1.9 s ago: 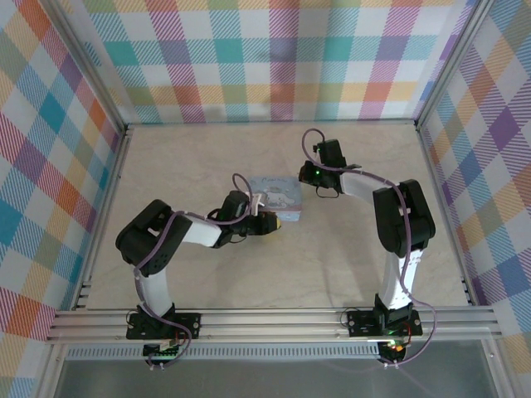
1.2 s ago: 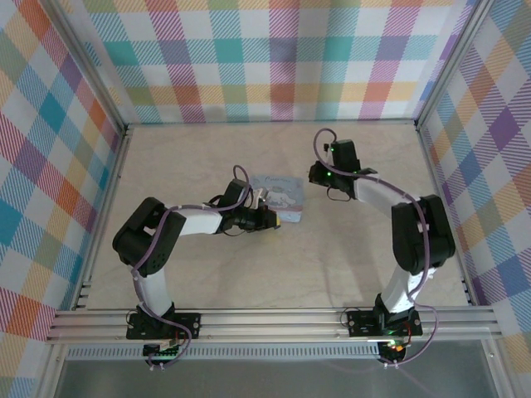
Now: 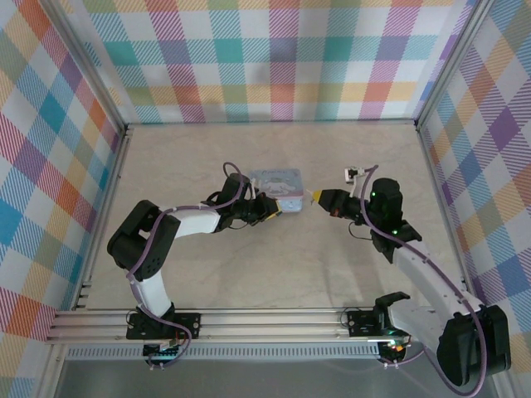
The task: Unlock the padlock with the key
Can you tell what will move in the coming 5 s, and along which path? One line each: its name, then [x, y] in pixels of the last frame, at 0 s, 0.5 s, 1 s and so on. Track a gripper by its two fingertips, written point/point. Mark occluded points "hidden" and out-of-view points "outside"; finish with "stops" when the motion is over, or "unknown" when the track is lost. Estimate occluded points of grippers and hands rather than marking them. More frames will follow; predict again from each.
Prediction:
light blue cartoon tin box: [276, 192] [276, 189] [278, 187] [278, 187] [279, 187] [279, 187] [280, 185] [281, 184] stops
small teal padlock: [279, 213] [280, 209] [281, 206] [282, 206] [282, 205] [283, 204] [285, 203] [286, 202] [286, 201] stops
small silver key: [311, 193] [313, 197] [314, 204] [311, 207] [309, 210] [304, 214] [296, 212] [293, 208] [291, 206] [291, 205] [289, 202]
robot's left gripper: [277, 210]/[278, 209] [278, 206]/[280, 205] [280, 204]/[281, 203] [280, 204]/[281, 203] [281, 203]/[282, 202] [282, 202]/[283, 201] [283, 200]/[284, 199] [284, 199]/[285, 198] [284, 199]/[285, 198] [284, 199]/[285, 198] [285, 195]/[285, 194]
robot's right gripper: [315, 194]/[315, 194] [318, 199]/[318, 199] [318, 205]/[318, 205] [318, 189]/[318, 189] [316, 197]/[316, 198] [307, 216]/[307, 216] [298, 214]/[298, 214] [295, 207]/[295, 208] [293, 208]/[293, 209] [293, 207]/[293, 207] [293, 201]/[293, 202]

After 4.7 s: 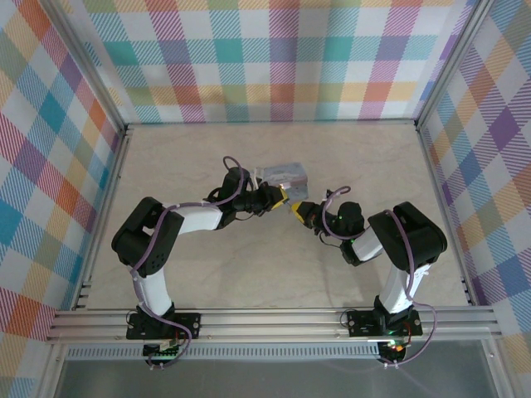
light blue cartoon tin box: [280, 183] [279, 180] [278, 177] [277, 175] [276, 174] [275, 172] [278, 180] [283, 188] stops
small teal padlock: [286, 200] [284, 195] [282, 192] [281, 190] [281, 188] [279, 186] [281, 198] [284, 209] [285, 211] [285, 211] hidden
small silver key: [290, 205] [289, 200] [287, 196] [285, 193] [283, 190] [282, 189] [283, 200] [288, 212] [288, 216] [288, 216] hidden
robot's left gripper: [284, 198]/[285, 197] [284, 193]/[285, 192] [281, 190]/[282, 189] [281, 188]/[281, 187] [280, 185]/[281, 184] [280, 185]/[280, 184] [281, 194]/[282, 193] [284, 208]/[285, 207] stops
robot's right gripper: [293, 206]/[293, 206] [292, 200]/[292, 200] [289, 196]/[289, 197] [288, 195]/[288, 195] [285, 189]/[285, 189] [282, 188]/[282, 189] [283, 197]/[283, 199] [291, 213]/[294, 220] [298, 214]/[307, 216] [288, 220]/[299, 218] [282, 215]/[292, 212]

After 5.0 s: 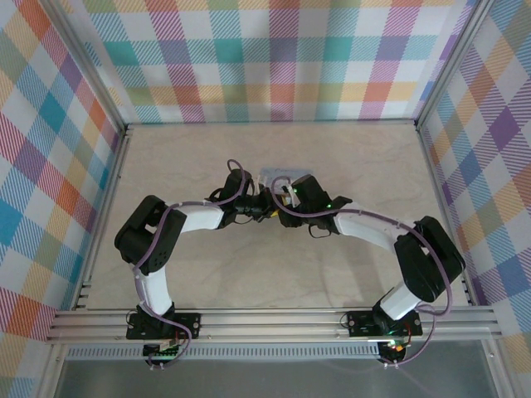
robot's left gripper: [285, 207]/[286, 206] [286, 206]/[287, 205] [285, 208]/[286, 207] [285, 208]/[286, 207] [285, 208]/[286, 207] [285, 208]/[286, 207] [283, 211]/[285, 210] [278, 220]/[282, 217] [269, 225]/[275, 222] [258, 211]/[267, 208] [253, 188]/[263, 184]
robot's right gripper: [282, 216]/[293, 212] [284, 215]/[290, 212] [285, 217]/[289, 215] [283, 215]/[292, 211] [284, 216]/[293, 212] [288, 215]/[288, 215] [285, 219]/[293, 215] [286, 226]/[295, 222] [291, 222]/[299, 219] [293, 211]/[304, 208] [289, 219]/[301, 215]

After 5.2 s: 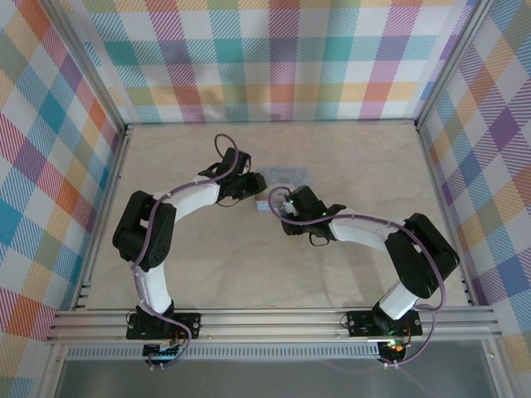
robot's right gripper: [287, 223]/[299, 219] [279, 218]/[291, 214] [283, 219]/[292, 216] [280, 218]/[289, 214] [281, 218]/[287, 215] [286, 219]/[288, 218] [281, 221]/[284, 220] [279, 225]/[280, 223] [275, 223]/[276, 222] stops

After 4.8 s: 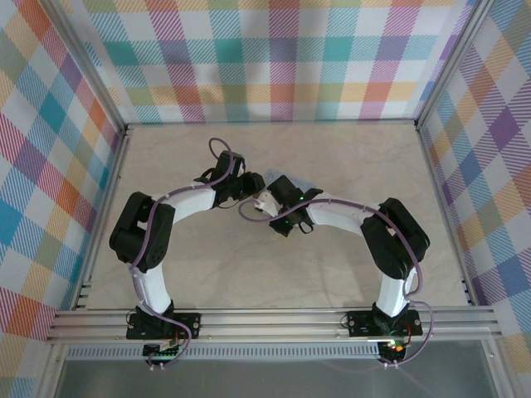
robot's left gripper: [257, 189]/[264, 186] [257, 190]/[263, 186] [257, 189]/[263, 186] [259, 191]/[265, 187] [259, 191]/[265, 188] [259, 191]/[265, 188] [259, 192]/[265, 188] [258, 193]/[264, 190] [256, 196]/[263, 192] [251, 197]/[261, 192] [235, 187]/[249, 179]
robot's right gripper: [275, 224]/[276, 222] [274, 226]/[275, 224] [270, 230]/[277, 223] [276, 227]/[287, 221] [280, 228]/[292, 222] [276, 227]/[289, 220] [275, 229]/[285, 222] [274, 231]/[280, 227] [262, 248]/[267, 244] [257, 247]/[267, 236] [273, 223]/[291, 211]

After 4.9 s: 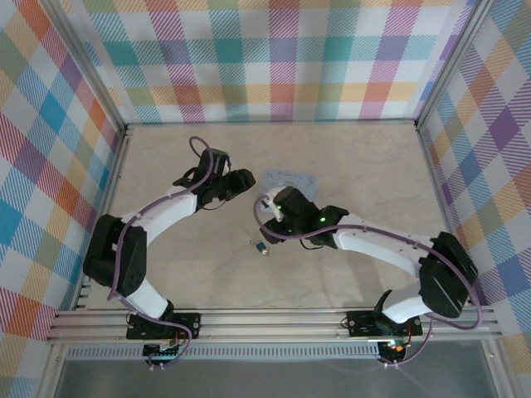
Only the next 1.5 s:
robot's left gripper: [241, 188]/[252, 181] [201, 192]/[227, 181] [158, 199]/[188, 192] [154, 204]/[182, 196]
robot's right gripper: [266, 228]/[281, 215] [308, 205]/[338, 198] [358, 207]/[389, 209] [360, 192]/[390, 195]

